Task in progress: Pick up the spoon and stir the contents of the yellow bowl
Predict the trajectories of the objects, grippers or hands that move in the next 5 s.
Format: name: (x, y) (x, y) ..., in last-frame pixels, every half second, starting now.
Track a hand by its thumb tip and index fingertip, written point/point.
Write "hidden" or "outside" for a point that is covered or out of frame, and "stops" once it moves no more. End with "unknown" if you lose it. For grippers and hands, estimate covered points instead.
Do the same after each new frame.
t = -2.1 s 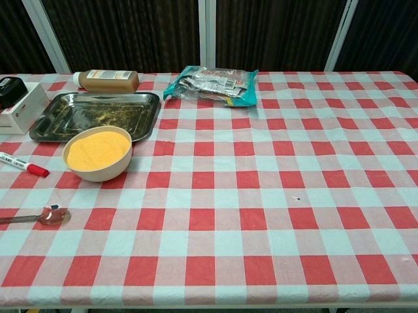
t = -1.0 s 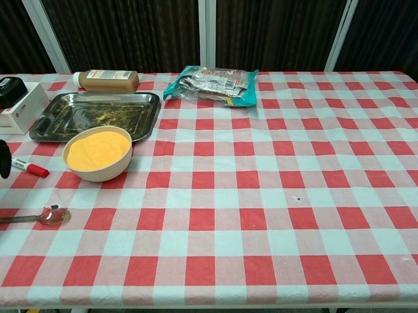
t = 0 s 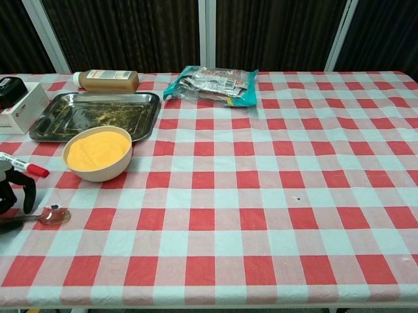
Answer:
metal spoon: (34, 217) (31, 210) (35, 171) (58, 132) (84, 143) (85, 147) (85, 147) (85, 148) (80, 145) (73, 128) (76, 123)
robot hand: (22, 224)/(27, 211) (16, 214)/(22, 205) (20, 172)/(28, 164) (46, 133)/(53, 126) (74, 143)/(80, 137) (74, 142)/(82, 134) (76, 148)/(81, 141) (75, 148)/(79, 142) (70, 144)/(74, 138) (61, 123)/(66, 116) (63, 116)/(69, 109)

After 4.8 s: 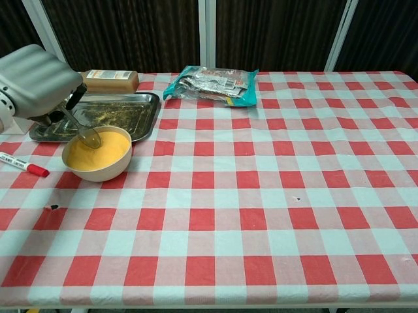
metal spoon: (76, 123) (77, 126) (84, 140) (82, 134) (76, 125) (86, 142) (84, 141) (77, 132) (71, 127) (81, 123) (81, 125)
robot hand: (63, 115)/(69, 108) (64, 120)/(71, 113) (72, 137)/(80, 129) (70, 128)/(76, 122) (61, 115)/(68, 108) (75, 138)/(82, 131) (75, 138)/(80, 132) (64, 127)/(69, 121) (58, 117)/(64, 112) (68, 112)/(76, 106) (72, 116)/(80, 111)

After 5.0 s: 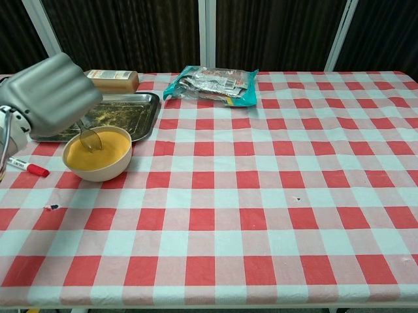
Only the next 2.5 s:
metal spoon: (82, 126) (72, 114) (71, 112) (85, 89) (88, 126) (88, 126)
robot hand: (72, 117)/(80, 112) (60, 103)/(68, 97) (58, 100)/(66, 94) (72, 83)/(76, 71) (74, 104)/(80, 80) outside

